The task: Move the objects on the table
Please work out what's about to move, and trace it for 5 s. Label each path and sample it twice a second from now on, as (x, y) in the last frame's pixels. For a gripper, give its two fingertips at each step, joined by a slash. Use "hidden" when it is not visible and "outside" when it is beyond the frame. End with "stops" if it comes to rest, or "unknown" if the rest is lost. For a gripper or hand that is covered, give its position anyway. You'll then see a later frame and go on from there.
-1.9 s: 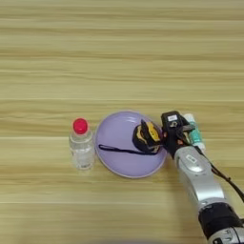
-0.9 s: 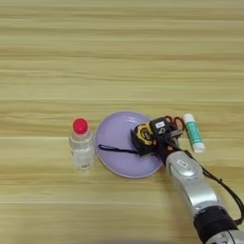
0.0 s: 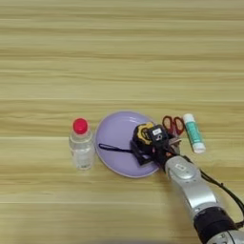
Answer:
yellow and black tape measure: (147, 137) (147, 137) (147, 137) (149, 130) (162, 119) (182, 116) (203, 115) (220, 116) (220, 124) (220, 129) (220, 133)
black robot gripper: (131, 141)/(159, 128) (132, 140)/(158, 128) (133, 140)/(157, 129) (134, 133)/(158, 123) (147, 122)/(172, 113) (166, 117)/(194, 111) (186, 115)/(217, 111) (202, 115)/(235, 112) (201, 122)/(234, 120) (202, 128)/(234, 126) (202, 132)/(234, 130)

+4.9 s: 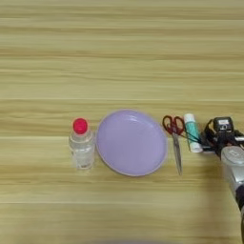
black robot gripper: (202, 132)/(234, 129) (201, 135)/(233, 132) (200, 133)/(234, 131) (199, 131)/(236, 129) (203, 125)/(241, 124) (201, 107)/(241, 108) (189, 94)/(230, 94) (173, 97)/(212, 96) (157, 113)/(193, 108) (142, 143)/(175, 132) (116, 156)/(148, 138)

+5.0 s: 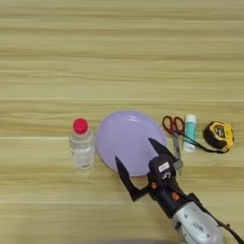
clear bottle with red cap: (82, 145) (82, 145) (82, 145) (82, 145) (82, 145) (82, 145) (82, 145) (82, 145) (82, 145) (85, 141) (95, 121)
black robot gripper: (116, 156)/(148, 138) (102, 156)/(132, 134) (88, 157)/(116, 130) (81, 158)/(108, 131) (74, 158)/(100, 130) (71, 157)/(96, 129) (68, 156)/(92, 128) (65, 154)/(88, 126) (68, 151)/(90, 128) (72, 143)/(94, 125) (83, 121)/(106, 107)

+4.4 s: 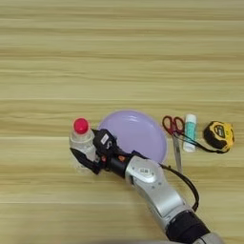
clear bottle with red cap: (83, 145) (93, 125) (103, 104) (123, 102) (127, 110) (128, 116) (126, 119) stops
black robot gripper: (70, 148)/(91, 129) (80, 126)/(104, 111) (91, 104)/(116, 92) (111, 99)/(135, 90) (116, 107)/(140, 97) (117, 113)/(141, 103) (115, 116)/(139, 107) (114, 116)/(138, 107) (113, 118)/(139, 107) (111, 121)/(139, 109) (109, 124)/(139, 110)

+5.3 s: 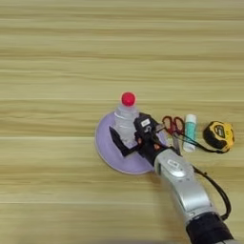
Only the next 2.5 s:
black robot gripper: (109, 126)/(139, 112) (114, 125)/(143, 111) (125, 125)/(156, 114) (139, 119)/(172, 110) (153, 114)/(188, 107) (168, 108)/(204, 103)

